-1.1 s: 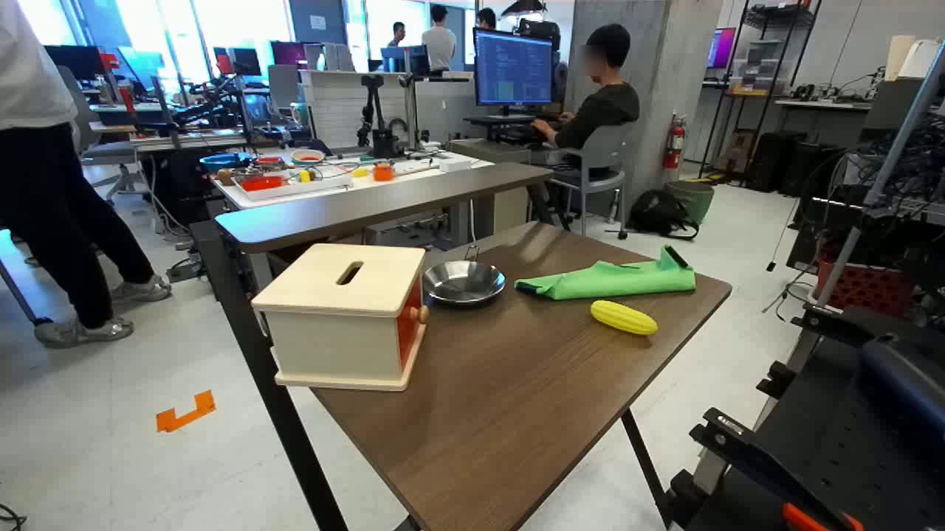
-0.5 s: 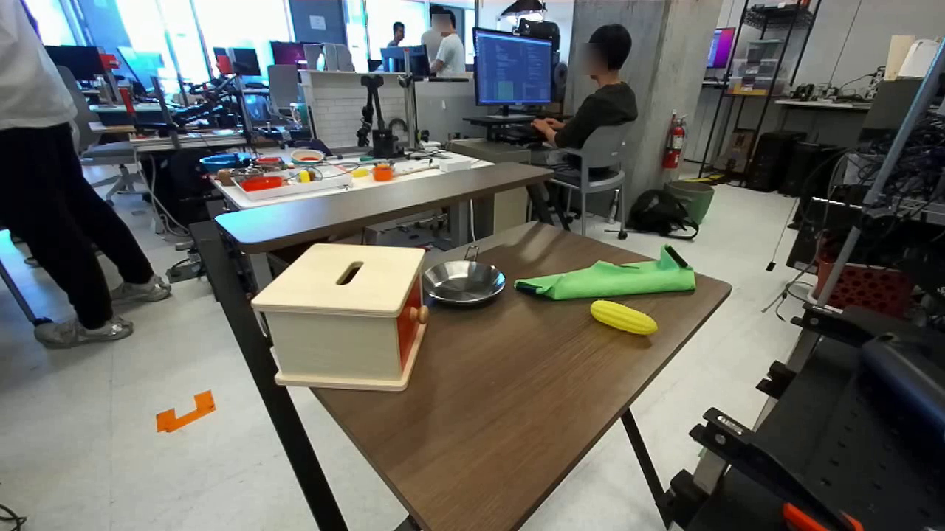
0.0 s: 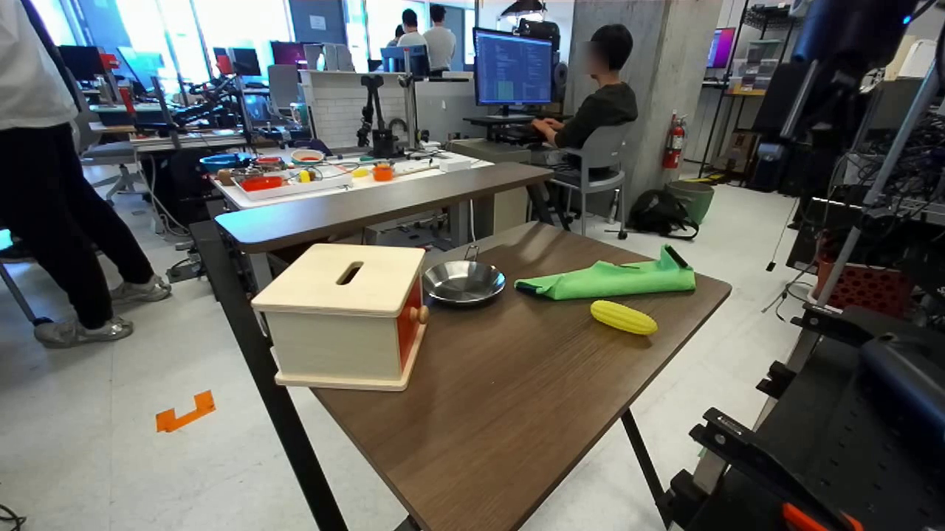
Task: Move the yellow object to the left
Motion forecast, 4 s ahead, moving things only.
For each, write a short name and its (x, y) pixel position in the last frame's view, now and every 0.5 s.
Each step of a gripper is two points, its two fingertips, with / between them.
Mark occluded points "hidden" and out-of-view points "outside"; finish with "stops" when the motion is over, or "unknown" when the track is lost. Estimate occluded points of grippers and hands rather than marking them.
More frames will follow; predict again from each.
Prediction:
yellow toy corn cob: (623, 317) (623, 317) (623, 317) (623, 317) (622, 315) (608, 301) (569, 285) (526, 301) (527, 338)
black robot gripper: (771, 189)/(815, 192) (682, 257)/(726, 249) (628, 302)/(670, 288) (605, 325)/(646, 309) (608, 326)/(631, 311) (599, 309)/(614, 297) (560, 294)/(575, 282) (518, 313)/(531, 298) (521, 353)/(530, 333)

